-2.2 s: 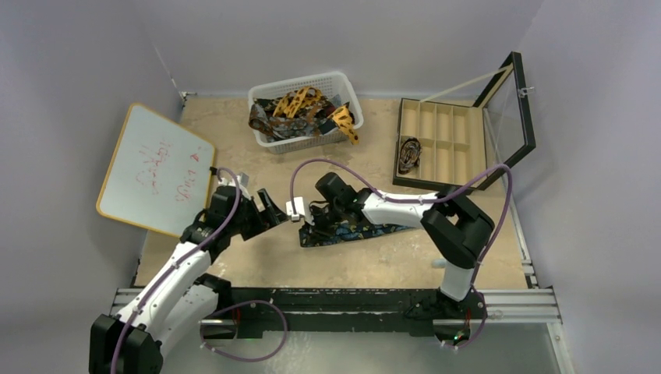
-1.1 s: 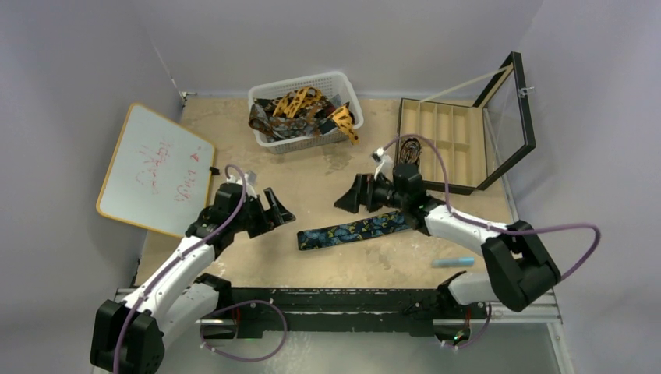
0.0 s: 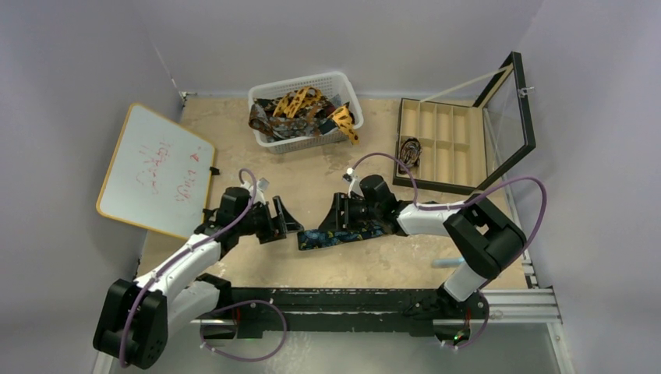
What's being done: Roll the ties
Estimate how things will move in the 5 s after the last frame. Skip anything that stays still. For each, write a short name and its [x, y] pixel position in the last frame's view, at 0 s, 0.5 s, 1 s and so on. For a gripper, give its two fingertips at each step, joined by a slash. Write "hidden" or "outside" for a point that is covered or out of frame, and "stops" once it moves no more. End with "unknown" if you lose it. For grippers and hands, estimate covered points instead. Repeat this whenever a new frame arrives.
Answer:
robot's left gripper: [287, 234]/[302, 227] [291, 239]/[306, 232] [293, 244]/[306, 236] [300, 244]/[309, 234] [304, 241]/[307, 238] [300, 222]/[303, 220] [292, 220]/[296, 218] [288, 215]/[292, 213] [291, 213]/[297, 213] [304, 218]/[317, 220] [313, 210]/[336, 211]
robot's right gripper: [319, 228]/[330, 229] [322, 232]/[327, 232] [323, 233]/[327, 233] [323, 233]/[326, 234] [322, 233]/[325, 234] [321, 225]/[328, 225] [318, 218]/[320, 218] [312, 221]/[312, 221] [339, 201]/[339, 201] [357, 201]/[359, 202] [347, 204]/[358, 209]

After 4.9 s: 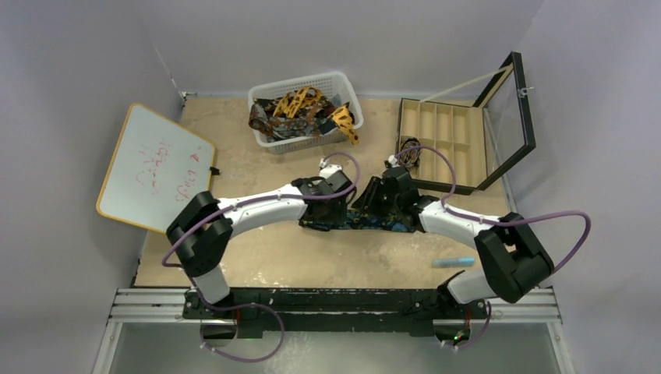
robot's left gripper: [317, 216]/[338, 218] [295, 195]/[318, 190] [260, 204]/[279, 193] [260, 206]/[278, 195] [261, 208]/[279, 198] [263, 209]/[281, 200] [269, 214]/[285, 205] [278, 220]/[291, 210] [282, 219]/[293, 211] [285, 223]/[295, 215] [288, 224]/[297, 217]
robot's right gripper: [353, 205]/[360, 208] [330, 200]/[348, 191] [302, 213]/[314, 188] [304, 223]/[313, 198] [308, 223]/[313, 207] [302, 233]/[305, 219] [302, 225]/[311, 198] [328, 218]/[343, 218] [322, 215]/[332, 217] [324, 219]/[329, 219] [325, 220]/[327, 220]

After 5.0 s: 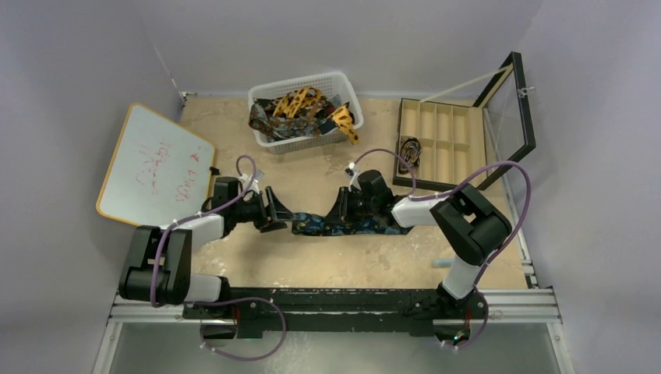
robot's left gripper: [288, 224]/[296, 217] [292, 229]/[301, 221] [291, 227]/[300, 219] [291, 228]/[300, 220] [291, 228]/[300, 220] [293, 225]/[302, 217] [293, 224]/[303, 217] [297, 223]/[304, 219] [297, 223]/[305, 218] [301, 219]/[305, 217] [299, 214]/[303, 212]

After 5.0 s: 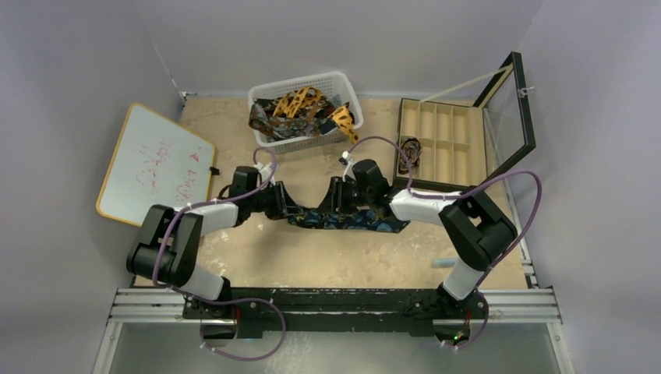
robot's left gripper: [299, 213]/[303, 212] [294, 211]/[300, 210] [294, 207]/[300, 207] [297, 208]/[303, 209] [310, 208]/[323, 213] [333, 212]/[351, 218] [306, 190]/[327, 191] [294, 209]/[311, 204] [297, 210]/[313, 205] stops
robot's right gripper: [317, 210]/[324, 211] [314, 208]/[317, 208] [312, 207]/[315, 207] [352, 192]/[355, 193] [365, 189]/[371, 192] [362, 193]/[376, 199] [347, 194]/[364, 200] [337, 214]/[347, 217] [336, 209]/[340, 210] stops

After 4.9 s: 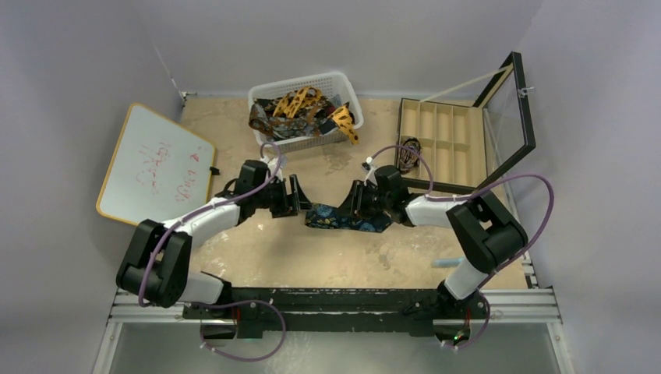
dark blue floral tie: [348, 219] [348, 218] [346, 217] [344, 217] [342, 217] [341, 216] [339, 216] stops
robot's left gripper: [299, 212]/[314, 208] [304, 217]/[317, 213] [310, 219]/[320, 216] [312, 221]/[321, 214] [311, 220]/[317, 215] [308, 217]/[315, 213] [304, 219]/[315, 212] [303, 217]/[315, 211] [299, 215]/[314, 210] [301, 210]/[314, 207] [308, 211]/[312, 210]

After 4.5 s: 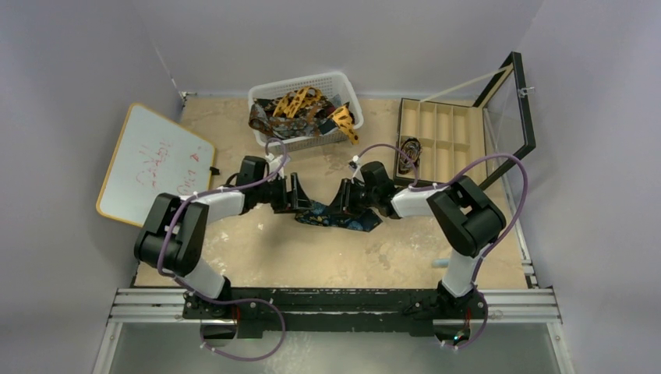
dark blue floral tie: [338, 216] [336, 212] [334, 208] [332, 205] [330, 204] [331, 201] [334, 200] stops
robot's left gripper: [301, 210]/[314, 206] [308, 211]/[312, 210] [307, 202]/[313, 201] [304, 197]/[311, 196] [302, 193]/[310, 194] [306, 193]/[314, 195] [319, 194]/[337, 198] [324, 186]/[345, 187] [292, 186]/[312, 182] [297, 191]/[313, 186] [306, 192]/[320, 188]
robot's right gripper: [326, 212]/[330, 213] [326, 212]/[330, 213] [325, 203]/[328, 204] [322, 204]/[323, 204] [321, 199]/[322, 199] [360, 179]/[363, 180] [369, 187]/[373, 189] [358, 193]/[367, 198] [340, 189]/[350, 192] [340, 195]/[345, 197] [339, 197]/[343, 199]

